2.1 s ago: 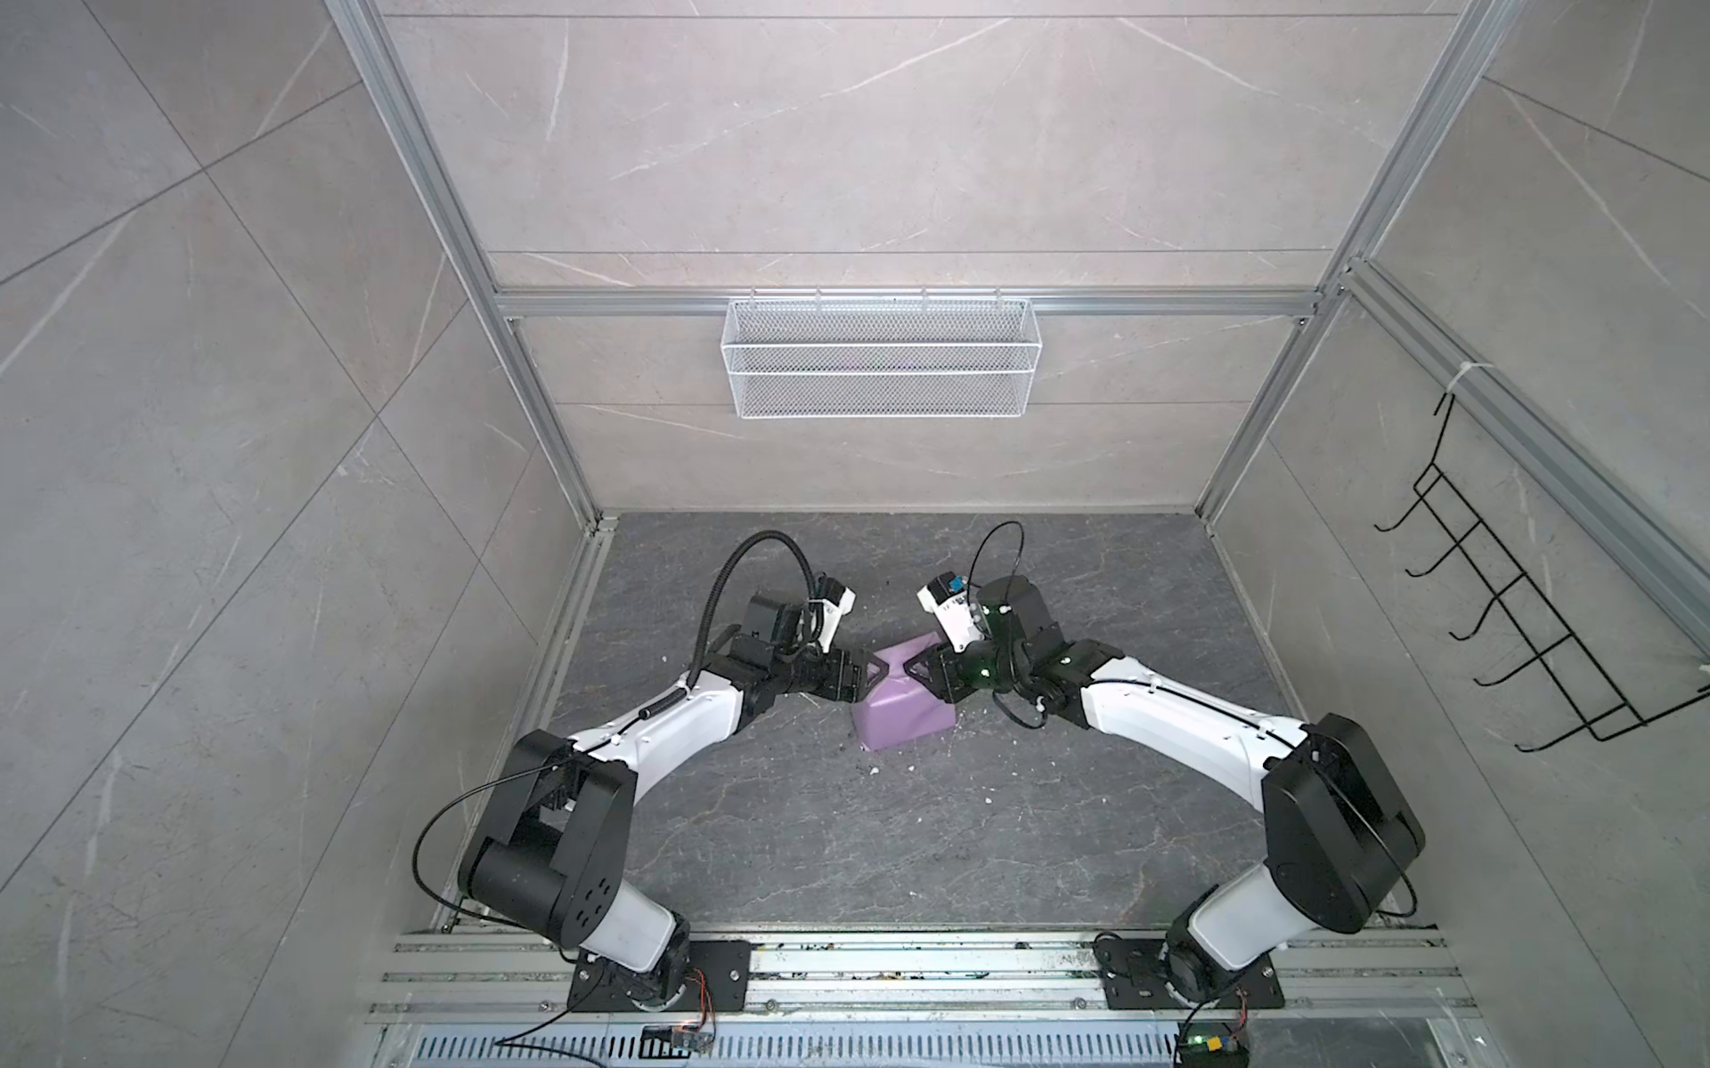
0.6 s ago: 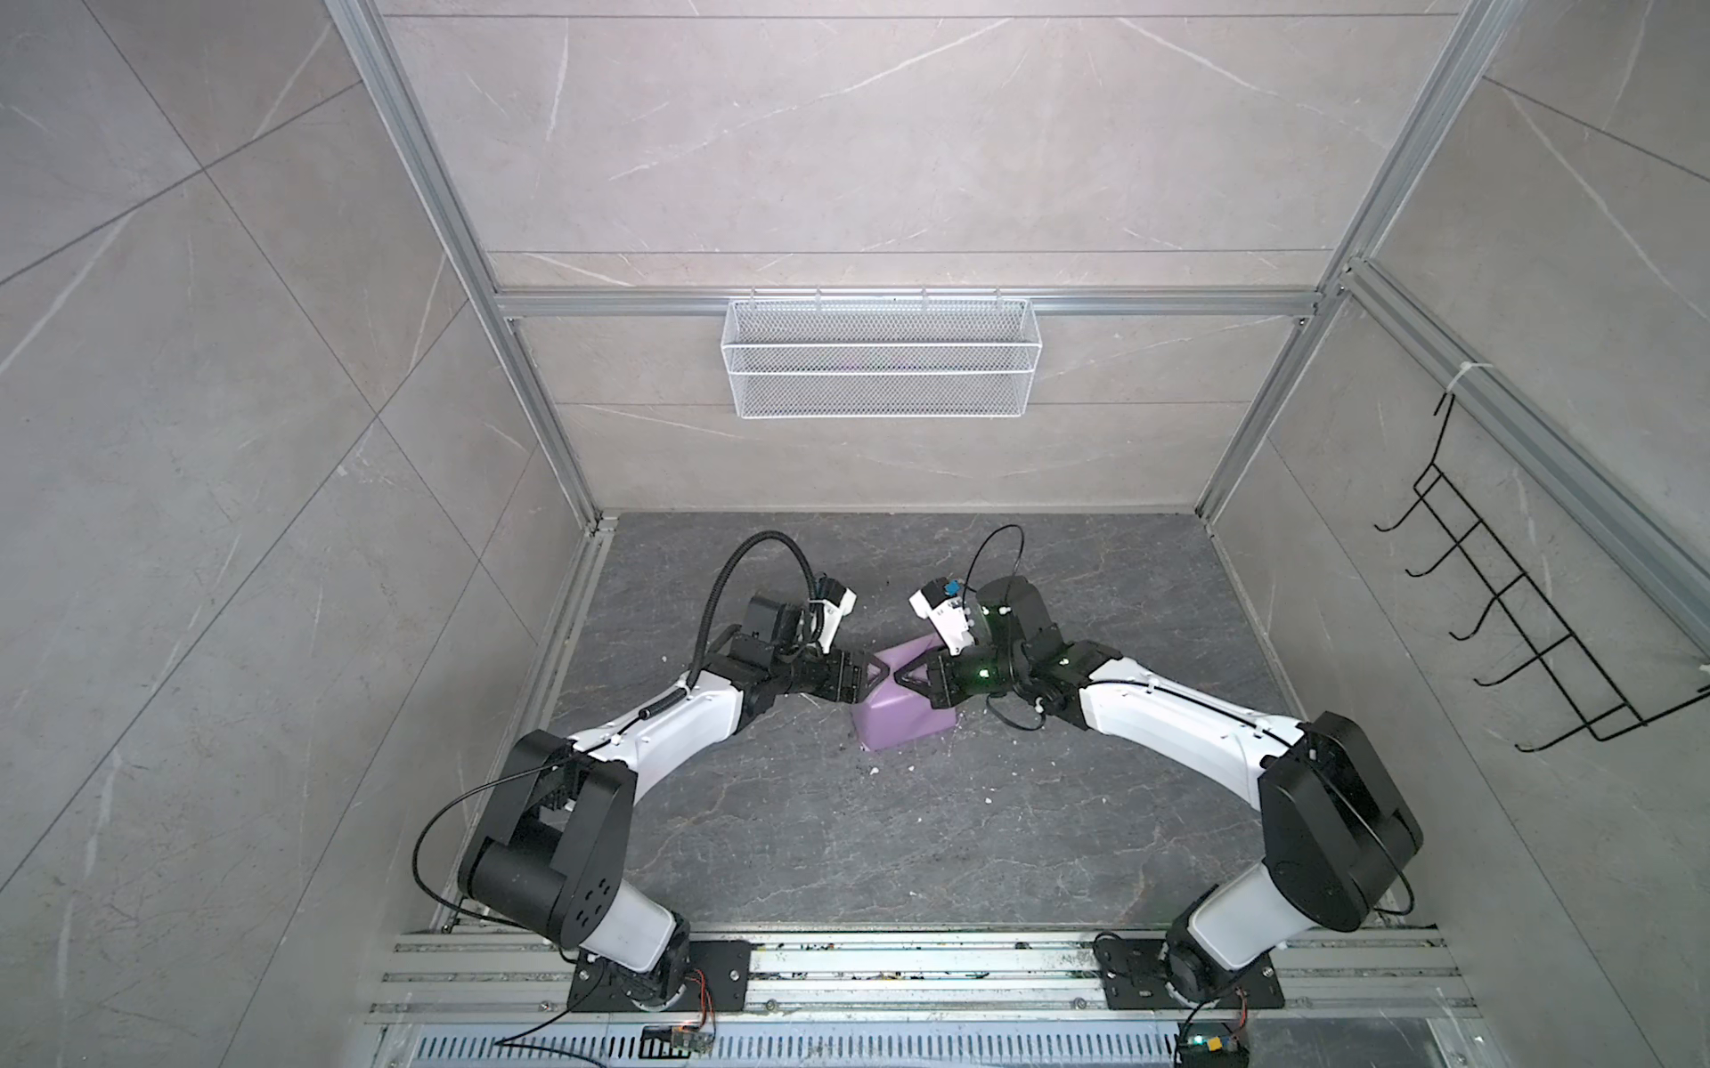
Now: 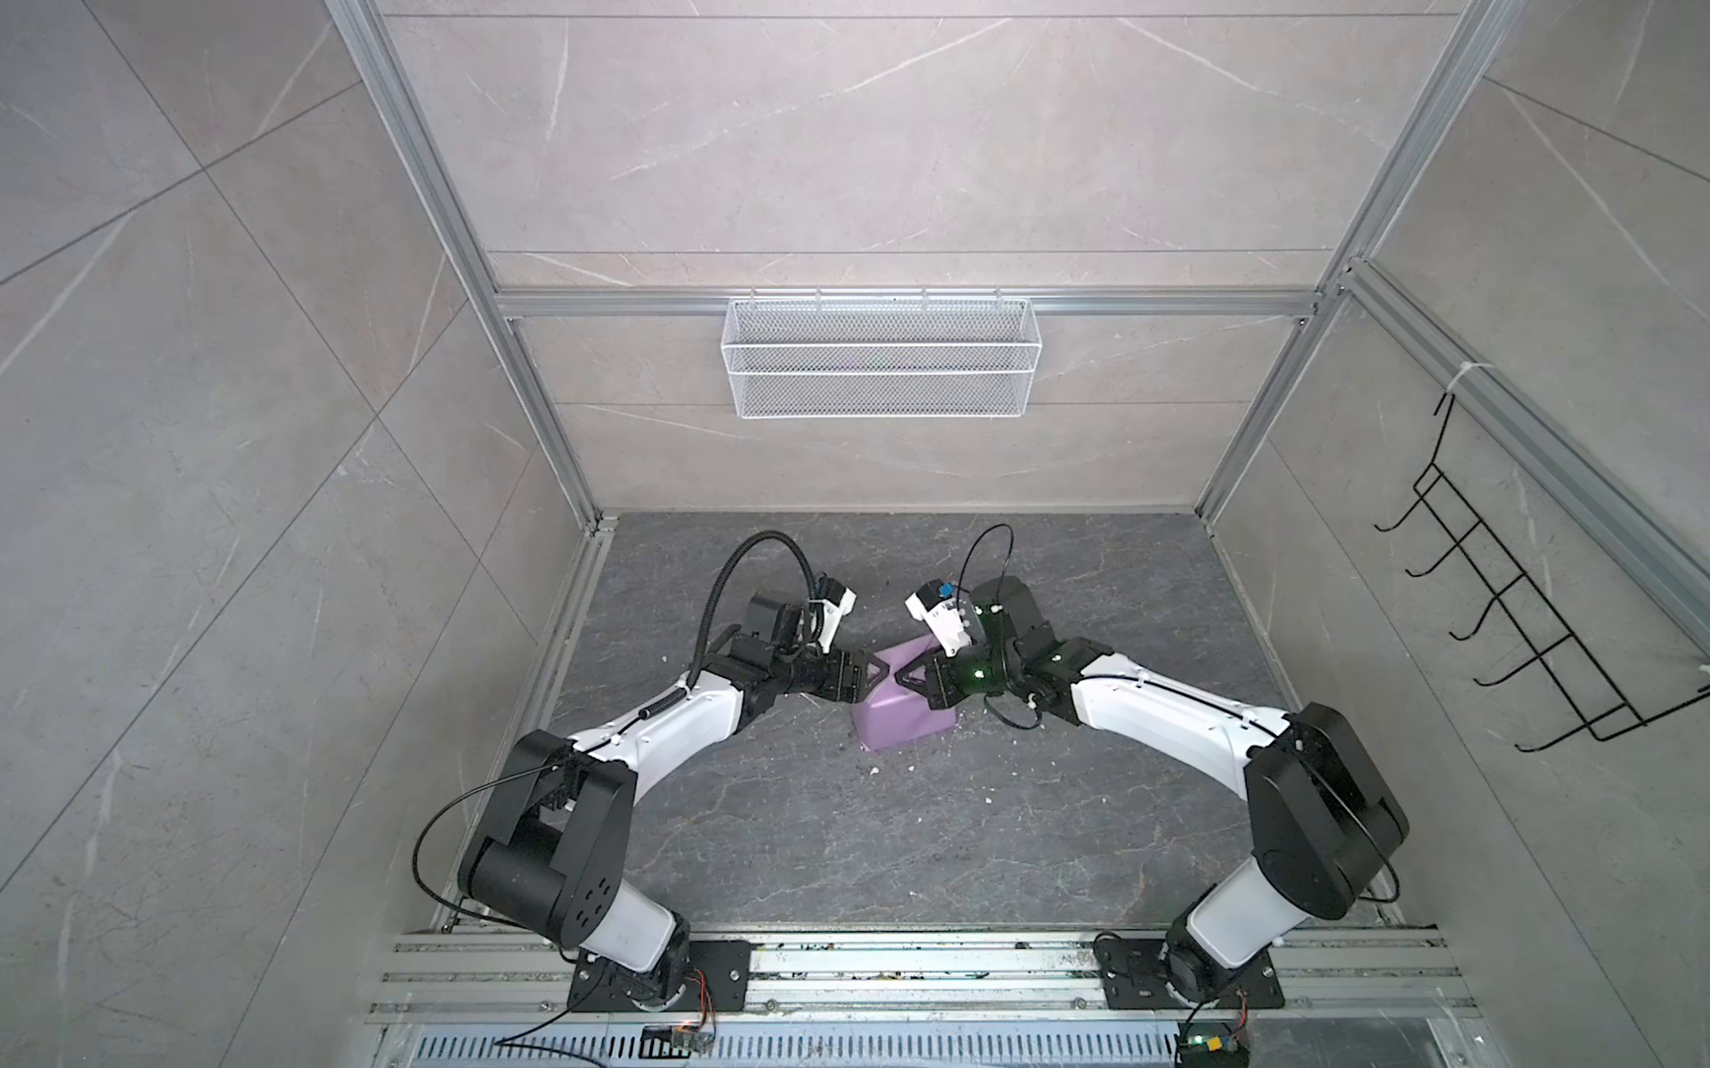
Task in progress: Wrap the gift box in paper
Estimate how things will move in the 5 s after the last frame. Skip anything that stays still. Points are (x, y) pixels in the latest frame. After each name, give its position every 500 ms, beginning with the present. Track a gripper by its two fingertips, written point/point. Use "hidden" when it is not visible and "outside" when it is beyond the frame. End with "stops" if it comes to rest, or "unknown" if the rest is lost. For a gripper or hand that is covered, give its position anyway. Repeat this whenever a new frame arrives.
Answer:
robot's right gripper: (897, 678)/(899, 677) (899, 677)/(900, 676) (900, 673)/(902, 673) (900, 675)/(904, 672) (898, 665)/(905, 660) (904, 641)/(916, 634) (909, 670)/(918, 664) (905, 700)/(909, 697) (926, 694)/(933, 690) (922, 699)/(925, 697) (913, 703)/(914, 703)

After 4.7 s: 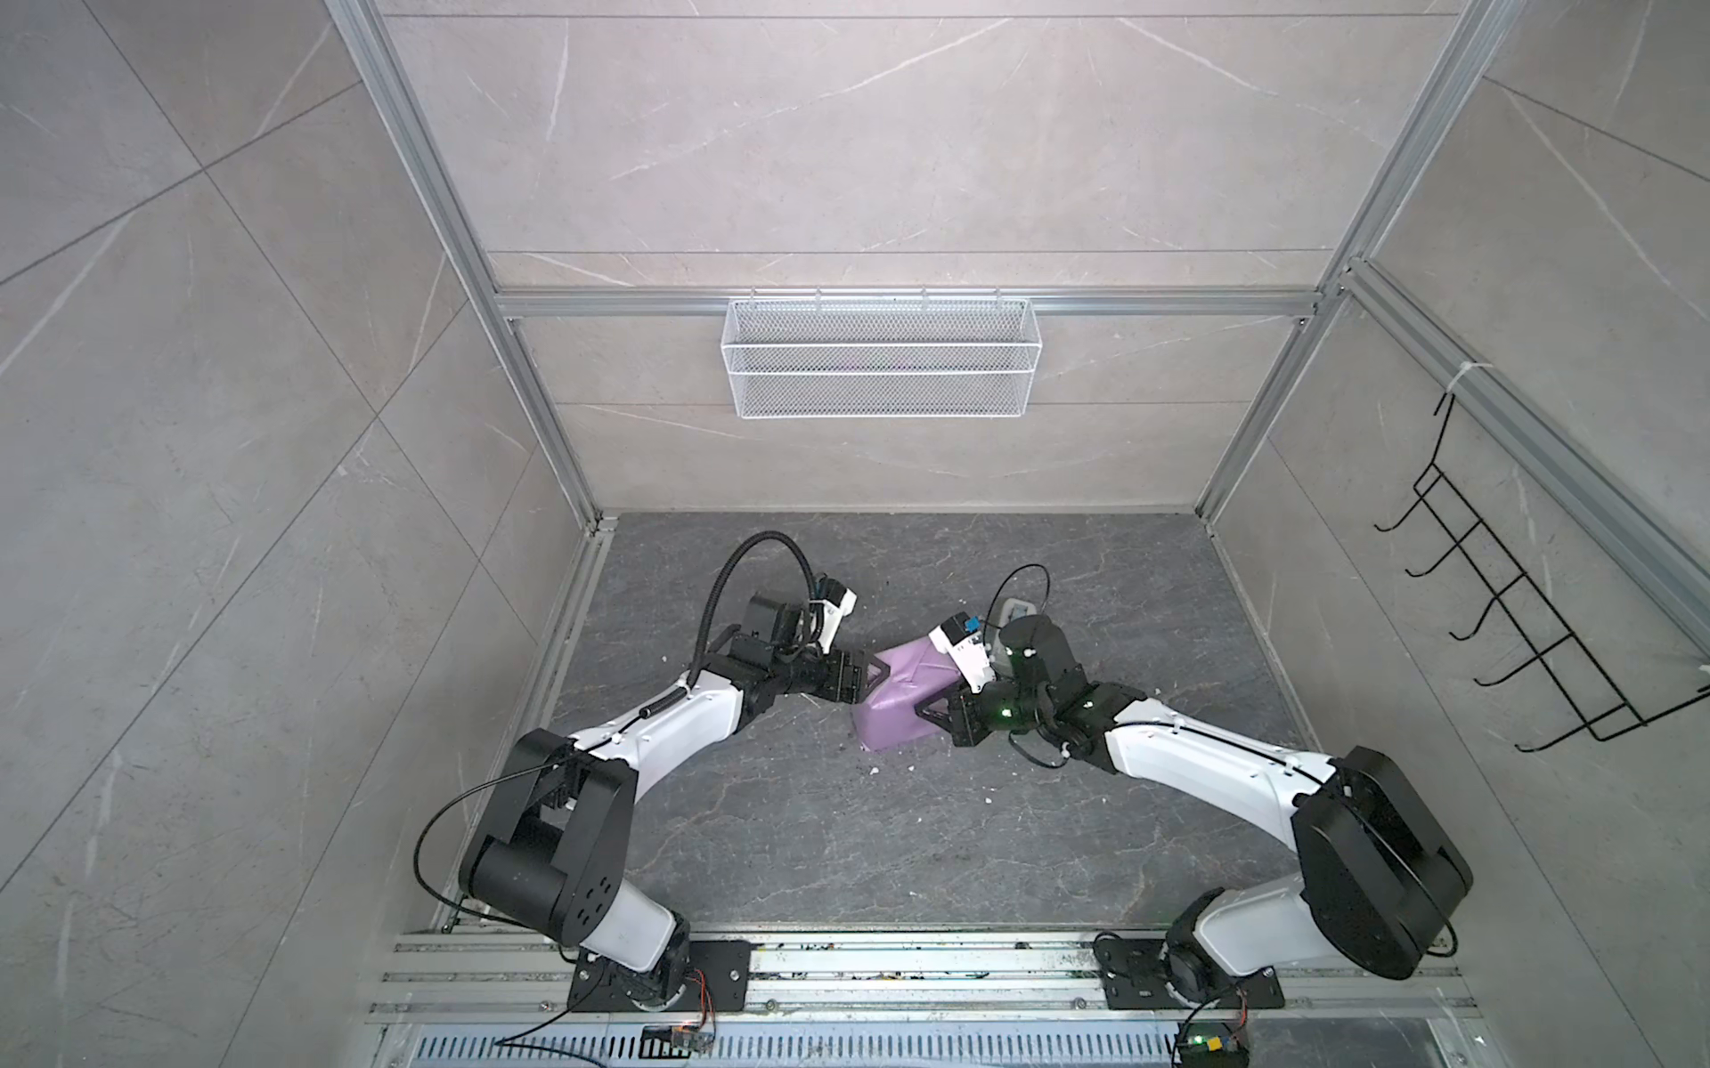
robot's left gripper: (855, 660)/(891, 672) (855, 660)/(891, 672) (855, 660)/(891, 672) (855, 660)/(891, 672) (855, 660)/(891, 672) (855, 660)/(891, 672) (855, 661)/(891, 673) (855, 661)/(891, 673) (855, 661)/(891, 673) (829, 630)/(874, 640) (793, 647)/(842, 648)
robot's right gripper: (916, 709)/(917, 708) (910, 704)/(911, 703) (901, 693)/(902, 692) (901, 688)/(902, 687) (899, 678)/(900, 677) (901, 669)/(902, 669) (897, 661)/(898, 661) (896, 646)/(898, 645) (925, 640)/(927, 639) (957, 677)/(984, 667) (903, 729)/(919, 723)

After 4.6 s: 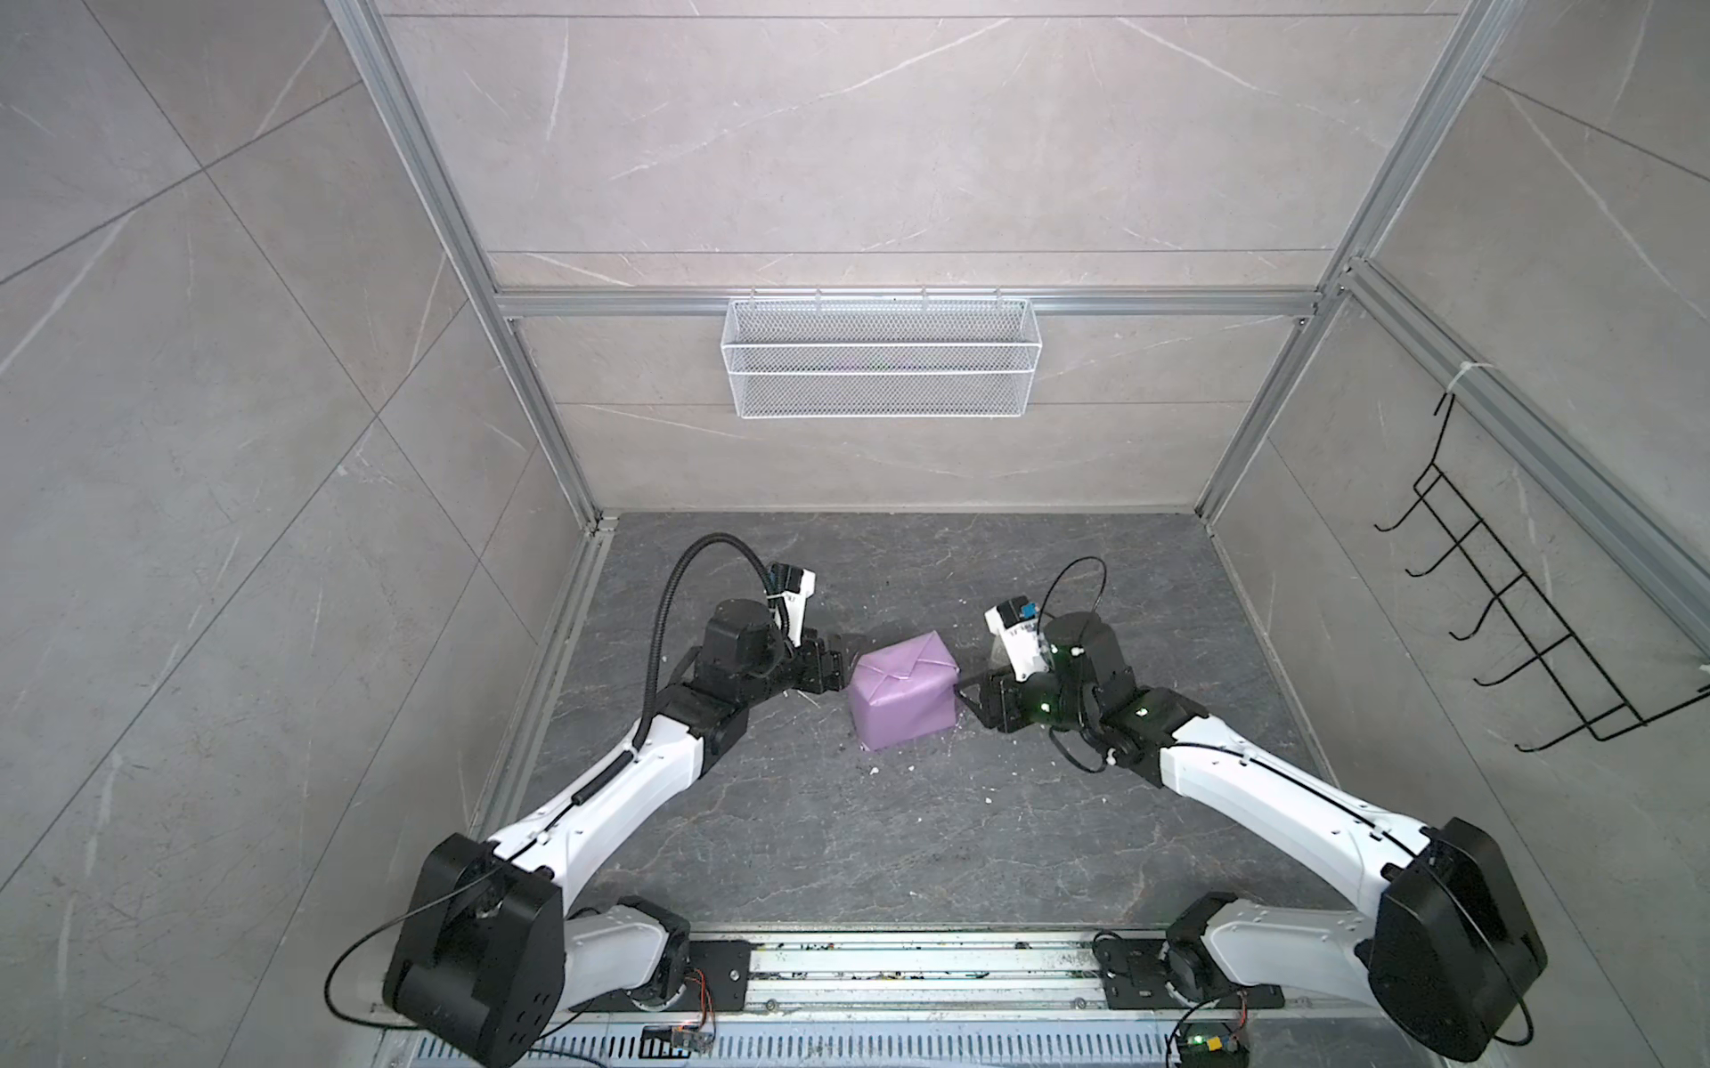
purple wrapped gift box: (906, 689) (892, 669) (878, 650) (869, 637) (892, 673) (907, 696) stops
robot's left gripper: (822, 632)/(867, 641) (789, 647)/(837, 646) (786, 658)/(831, 650) (811, 641)/(848, 621) (841, 647)/(873, 629) (856, 690)/(895, 677) (712, 633)/(779, 624) (654, 658)/(721, 654) (641, 666)/(705, 660) stops
robot's right gripper: (955, 689)/(982, 680) (898, 718)/(913, 713) (890, 638)/(912, 635) (902, 602)/(931, 609) (900, 639)/(919, 648) (950, 693)/(977, 705) (1057, 633)/(1124, 642) (1098, 656)/(1169, 667) (1086, 648)/(1154, 655) stops

